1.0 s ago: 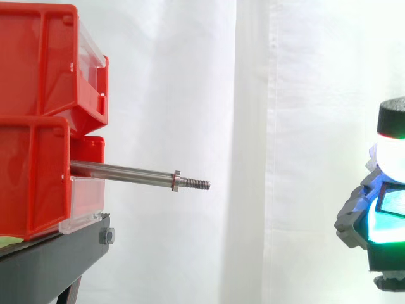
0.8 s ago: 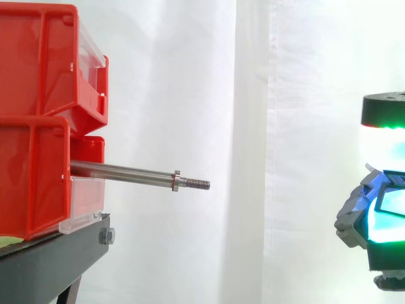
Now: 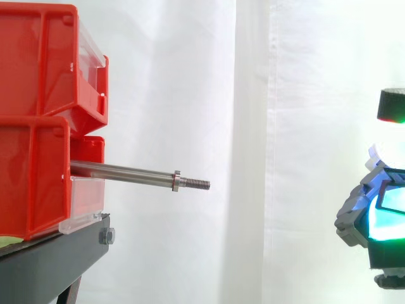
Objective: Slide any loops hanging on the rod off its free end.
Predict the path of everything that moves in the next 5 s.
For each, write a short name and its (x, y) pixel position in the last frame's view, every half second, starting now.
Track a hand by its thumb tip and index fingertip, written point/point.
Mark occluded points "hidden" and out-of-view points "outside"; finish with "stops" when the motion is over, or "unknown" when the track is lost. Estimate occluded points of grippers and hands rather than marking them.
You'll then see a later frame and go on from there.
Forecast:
black rubber loop: (396, 193) (391, 181) (394, 193) (390, 196) (394, 193) (398, 191) (402, 190) (402, 192) (394, 183) (392, 183) (396, 187)
robot hand with glowing fingertips: (392, 162)/(385, 200) (389, 180)/(385, 198) (381, 172)/(385, 199) (382, 181)/(385, 202) (393, 170)/(385, 195) (393, 161)/(386, 189) (394, 165)/(386, 188) (398, 166)/(386, 187) (382, 167)/(386, 187) (383, 169)/(386, 188) (388, 171)/(387, 189)

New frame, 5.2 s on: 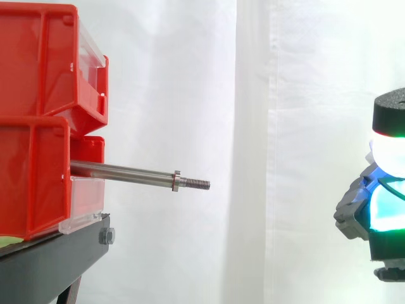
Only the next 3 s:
black rubber loop: (398, 189) (399, 190) (393, 188) (387, 185) stops
robot hand with glowing fingertips: (390, 172)/(387, 189) (391, 173)/(388, 190) (384, 171)/(375, 190) (377, 169)/(361, 190) (373, 169)/(353, 189) stops

